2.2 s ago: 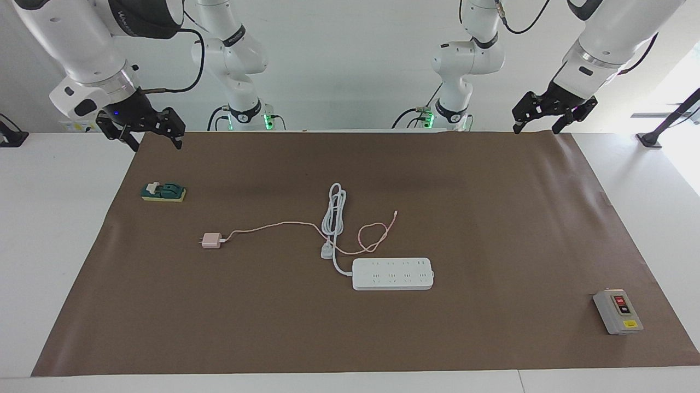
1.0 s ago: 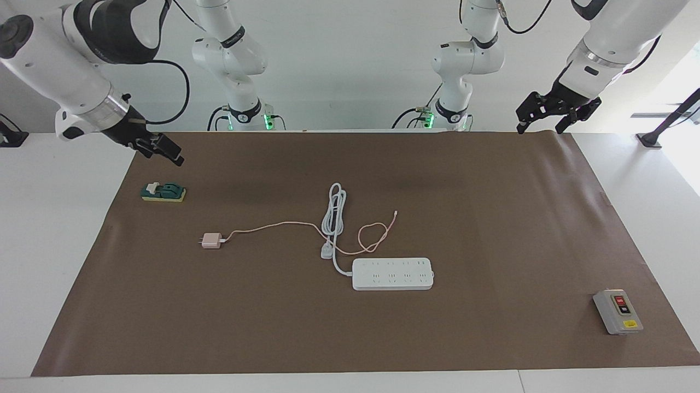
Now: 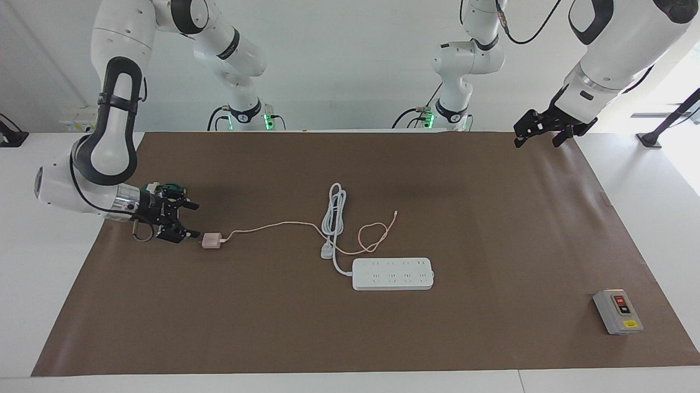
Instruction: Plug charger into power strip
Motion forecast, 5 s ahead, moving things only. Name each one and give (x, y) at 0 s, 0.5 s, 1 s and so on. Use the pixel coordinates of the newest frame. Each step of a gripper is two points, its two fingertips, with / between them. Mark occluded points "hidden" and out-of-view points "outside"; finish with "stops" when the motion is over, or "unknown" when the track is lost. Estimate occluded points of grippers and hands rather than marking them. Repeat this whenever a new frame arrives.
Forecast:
pink charger: (211, 240) (211, 240) (211, 240) (212, 240) (213, 241) (241, 238) (297, 229) (354, 224) (377, 220) stops
robot's left gripper: (520, 143)/(556, 142) (476, 168)/(508, 173) (450, 195)/(472, 206) (429, 203)/(436, 220) (416, 206)/(413, 222) (393, 205)/(389, 219) (388, 206)/(384, 222) (387, 205)/(384, 223) (389, 210)/(385, 227) (387, 214)/(384, 229) (383, 219)/(382, 225)
robot's right gripper: (197, 208)/(198, 234) (207, 219)/(206, 245) (207, 227)/(204, 253) (210, 230)/(208, 255) (214, 237)/(213, 250) (234, 235)/(235, 249) (300, 224)/(301, 240) (354, 221)/(356, 235) (375, 216)/(378, 230) stops

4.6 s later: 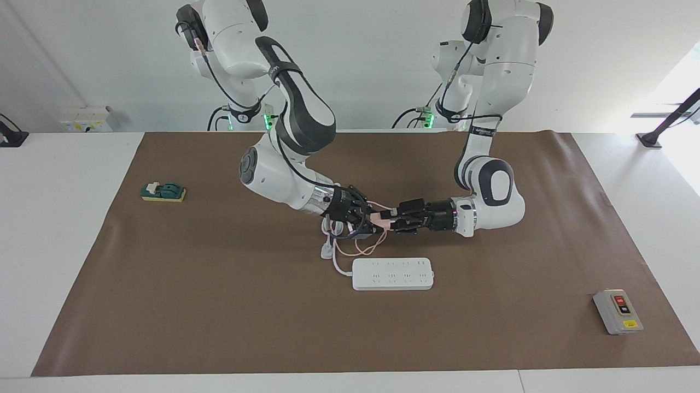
pink charger: (380, 221) (380, 223) (392, 226) (416, 224) (446, 217) (463, 203) (477, 191) (485, 184) (486, 190) (465, 223) (447, 242)
robot's left gripper: (384, 216)/(382, 227) (383, 219)/(382, 226) (392, 226)/(393, 233) (415, 218)/(418, 225) (454, 212)/(458, 217) (457, 199)/(465, 199) (481, 189)/(490, 187) (480, 182)/(488, 177) (483, 189)/(488, 181) (469, 226)/(469, 216) (441, 250)/(438, 239)
robot's right gripper: (378, 216)/(381, 231) (377, 218)/(380, 233) (360, 215)/(360, 246) (290, 206)/(287, 239) (253, 194)/(262, 220) (204, 186)/(229, 200) (156, 176)/(193, 177) (136, 142)/(177, 141) stops

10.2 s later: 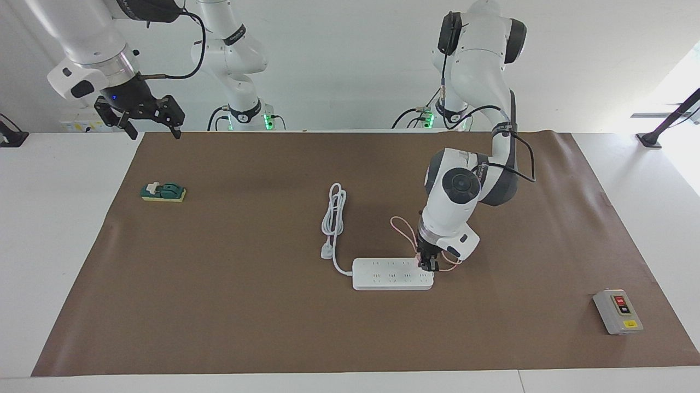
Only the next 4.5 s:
robot's left gripper: (423, 265)/(421, 255) (432, 268)/(428, 245) (475, 252)/(475, 221) (546, 232)/(559, 208) (573, 186)/(603, 175) (565, 157)/(599, 151) (545, 151)/(579, 147) (536, 144)/(572, 141) (539, 143)/(576, 140) (536, 137)/(573, 133)

